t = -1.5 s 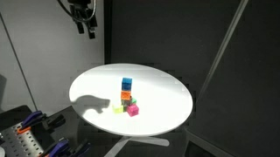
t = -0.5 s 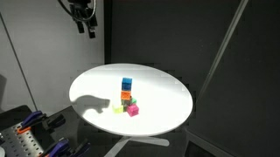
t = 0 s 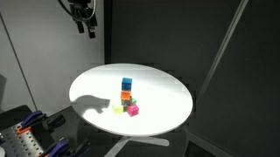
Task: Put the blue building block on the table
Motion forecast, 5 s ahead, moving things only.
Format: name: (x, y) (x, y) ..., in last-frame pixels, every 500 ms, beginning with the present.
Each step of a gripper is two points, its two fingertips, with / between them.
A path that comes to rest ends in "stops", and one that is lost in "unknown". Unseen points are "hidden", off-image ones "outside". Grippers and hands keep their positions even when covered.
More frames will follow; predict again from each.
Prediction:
gripper: (92, 38)/(82, 34) (93, 39)/(84, 34) (101, 36)/(94, 31) (110, 35)/(106, 31) (119, 37)/(118, 34) (129, 47)/(129, 44) (136, 55)/(134, 51) (135, 60)/(133, 55) (135, 64)/(133, 59) (135, 65)/(133, 59) (135, 67)/(133, 61)

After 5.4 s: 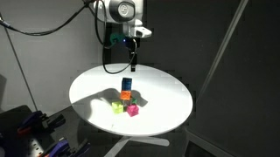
gripper: (133, 71)/(131, 65) (130, 76)/(128, 69) (128, 78)/(127, 72) (128, 80)/(127, 74) (127, 82)/(126, 75) (126, 83)/(125, 77) (126, 84)/(125, 78) (126, 84)/(125, 78) (127, 84)/(126, 78) (128, 82)/(127, 75) (129, 80)/(128, 74)

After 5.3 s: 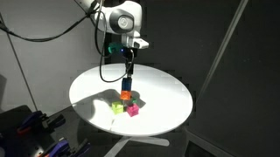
blue building block: (127, 84) (127, 84) (127, 84) (127, 84) (127, 84) (128, 85) (128, 84) (127, 81) (124, 78) (119, 75) (114, 76)
gripper: (129, 80)/(127, 74) (129, 82)/(127, 76) (129, 84)/(127, 78) (129, 85)/(128, 78) (129, 86)/(128, 79) (128, 87)/(127, 83) (129, 86)/(128, 83) (129, 83)/(127, 79) (126, 79)/(123, 76) (121, 76)/(117, 73) (116, 77)/(112, 74)

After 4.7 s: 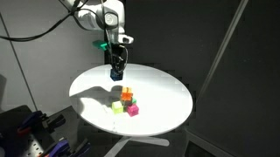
blue building block: (116, 75) (114, 77) (113, 82) (113, 86) (113, 90) (114, 93) (112, 99) (111, 101) stops
gripper: (119, 76)/(115, 73) (116, 78)/(112, 76) (116, 84)/(111, 81) (115, 88)/(111, 85) (116, 92)/(111, 89) (117, 94)/(113, 92) (120, 95)/(112, 90) (122, 92)/(114, 88) (123, 86)/(115, 82) (121, 79)/(113, 75) (116, 73)/(107, 68)

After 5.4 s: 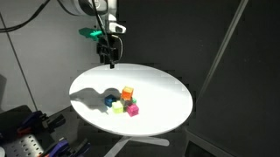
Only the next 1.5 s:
gripper: (112, 68)/(103, 63) (106, 62)/(96, 57) (102, 54)/(92, 49) (98, 52)/(88, 47)

